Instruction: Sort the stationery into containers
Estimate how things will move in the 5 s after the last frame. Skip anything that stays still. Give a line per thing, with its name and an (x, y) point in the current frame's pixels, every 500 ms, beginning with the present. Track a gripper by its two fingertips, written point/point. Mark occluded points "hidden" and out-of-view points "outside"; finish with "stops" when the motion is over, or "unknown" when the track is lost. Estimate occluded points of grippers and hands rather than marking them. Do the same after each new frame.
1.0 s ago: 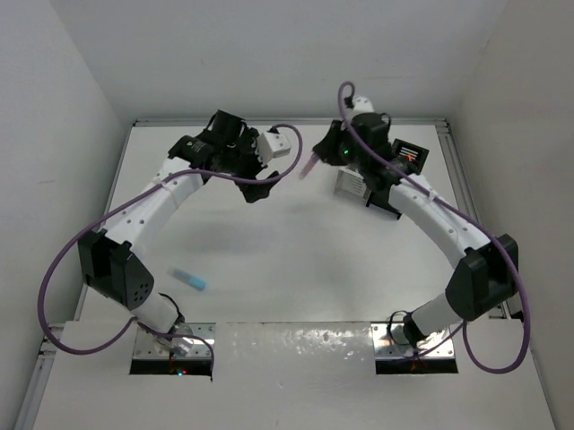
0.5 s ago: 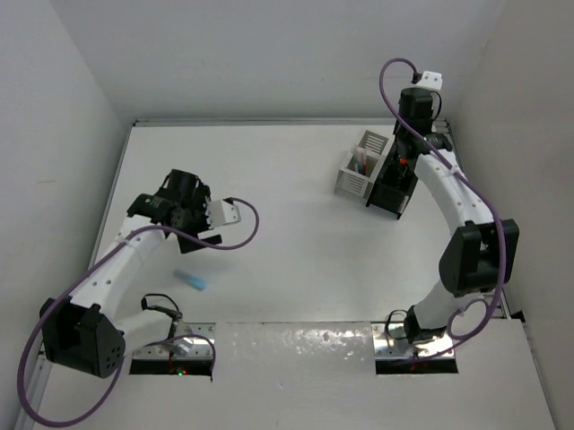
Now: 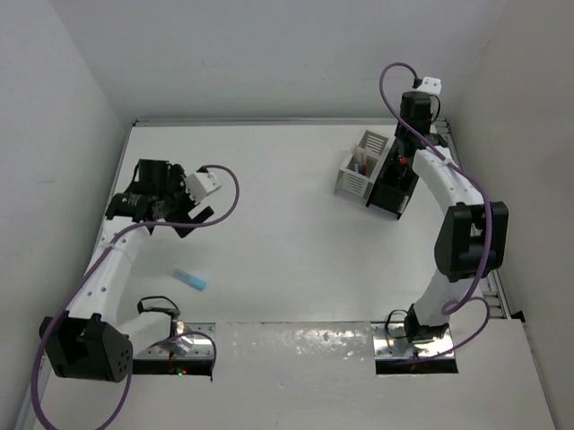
blue highlighter: (189, 279) (189, 279) (189, 279) hidden (256, 174) (272, 172) (289, 171) hidden hidden hidden hidden
robot's left gripper: (174, 194)/(195, 223) (176, 240)/(180, 273) (178, 264)/(176, 278) (201, 235)/(203, 241) (242, 191)/(245, 196) (252, 194)/(255, 199) (247, 181)/(265, 204) (191, 174)/(221, 190) (181, 181)/(212, 195) (178, 180)/(209, 194) (170, 176)/(203, 188)
robot's right gripper: (410, 127)/(415, 128) (386, 135)/(411, 139) (371, 129)/(398, 130) (359, 146)/(384, 146) (271, 183)/(290, 181) (260, 173)/(274, 172) (272, 169)/(276, 169) (406, 106)/(412, 108) (413, 133)/(418, 135) (411, 140)/(420, 143) (402, 139)/(434, 151)

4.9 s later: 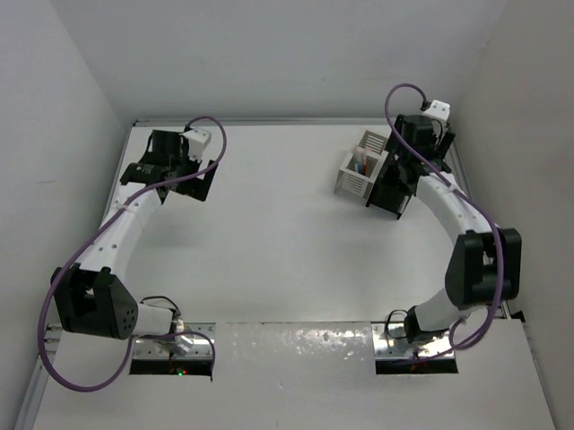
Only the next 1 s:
robot's right gripper: (401, 140)/(432, 152) (408, 207)/(439, 224) (422, 233)/(450, 257)

